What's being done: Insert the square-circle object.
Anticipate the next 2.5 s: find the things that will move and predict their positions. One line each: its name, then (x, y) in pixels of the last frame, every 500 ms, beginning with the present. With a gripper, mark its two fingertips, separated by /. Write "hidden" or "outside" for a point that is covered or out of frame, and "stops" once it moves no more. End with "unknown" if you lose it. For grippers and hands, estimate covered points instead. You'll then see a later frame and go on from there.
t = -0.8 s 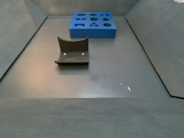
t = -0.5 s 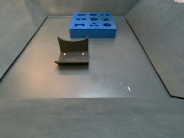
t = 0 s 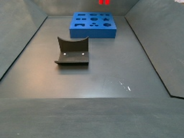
red two-pronged square-circle peg: (104, 2) (104, 4) (105, 5) (106, 6) (105, 9) (104, 10)
robot gripper: outside outside outside (101, 4)/(112, 4) (100, 8)/(111, 7) (99, 11)/(110, 11)

